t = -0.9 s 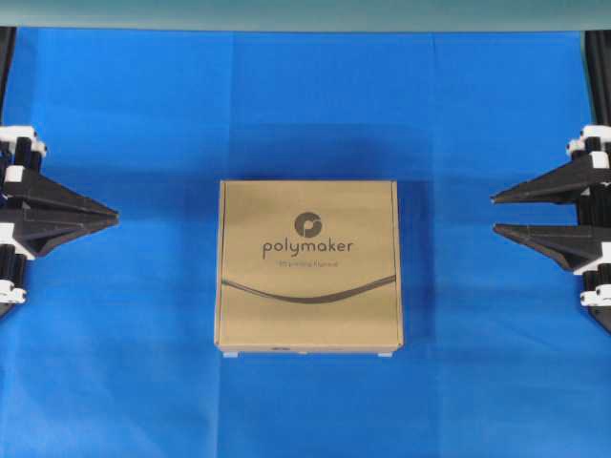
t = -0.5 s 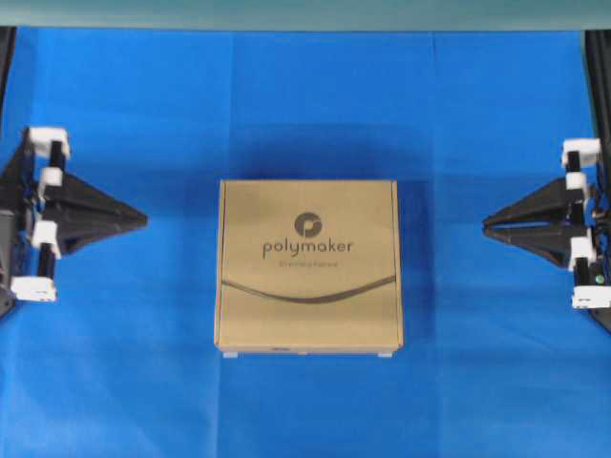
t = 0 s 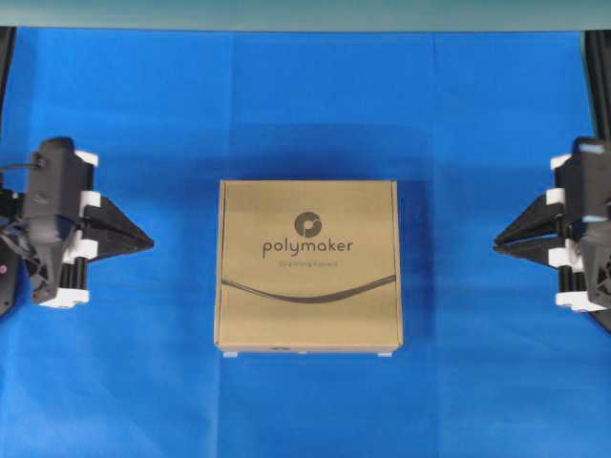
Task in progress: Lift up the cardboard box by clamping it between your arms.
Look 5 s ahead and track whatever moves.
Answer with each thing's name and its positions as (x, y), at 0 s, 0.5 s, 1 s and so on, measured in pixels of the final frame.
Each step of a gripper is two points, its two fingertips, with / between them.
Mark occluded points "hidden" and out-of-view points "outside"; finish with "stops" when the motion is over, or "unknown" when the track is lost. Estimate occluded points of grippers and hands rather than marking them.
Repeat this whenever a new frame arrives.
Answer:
brown Polymaker cardboard box: (308, 266) (308, 266) (308, 266) (308, 266) (308, 266) (308, 266) (311, 266) (310, 250) (312, 220) (320, 174) (320, 171)
left gripper: (154, 241)/(154, 245) (158, 234)/(158, 270) (179, 229)/(181, 277) (201, 228)/(203, 281) (217, 231)/(218, 282) (223, 232)/(222, 282) (226, 231)/(225, 282) (218, 208)/(216, 266) (207, 167)/(203, 235) (193, 107)/(187, 188) (193, 104)/(187, 185)
right gripper: (494, 240)/(494, 248) (503, 229)/(500, 273) (482, 226)/(479, 276) (445, 226)/(442, 278) (408, 230)/(406, 280) (396, 232)/(395, 281) (399, 232)/(399, 282) (407, 212)/(407, 268) (423, 173)/(424, 239) (452, 114)/(453, 194) (453, 111)/(453, 191)

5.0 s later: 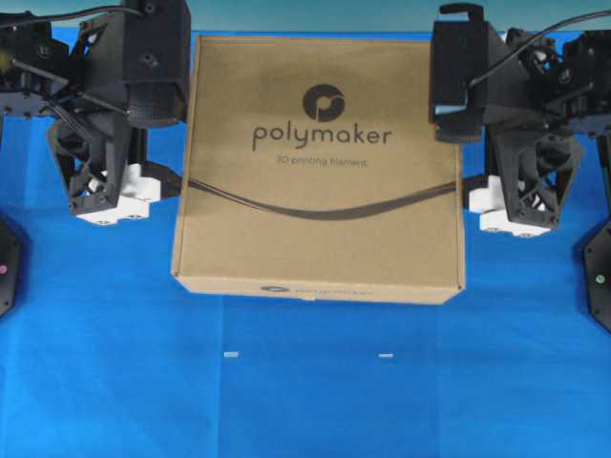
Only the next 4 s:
brown Polymaker cardboard box: (320, 171) (320, 210) (313, 238) (307, 248) (308, 261) stops
left gripper: (193, 104)/(187, 185) (215, 161)/(211, 225) (221, 198)/(220, 256) (219, 211)/(217, 264) (223, 229)/(222, 278) (225, 232)/(224, 281) (218, 229)/(219, 280) (206, 225)/(209, 276) (191, 219)/(195, 270)
right gripper: (453, 111)/(453, 191) (430, 165)/(431, 228) (407, 198)/(408, 254) (396, 213)/(397, 264) (396, 228)/(397, 278) (398, 231)/(399, 281) (403, 229)/(402, 279) (413, 226)/(411, 276) (429, 221)/(427, 268)

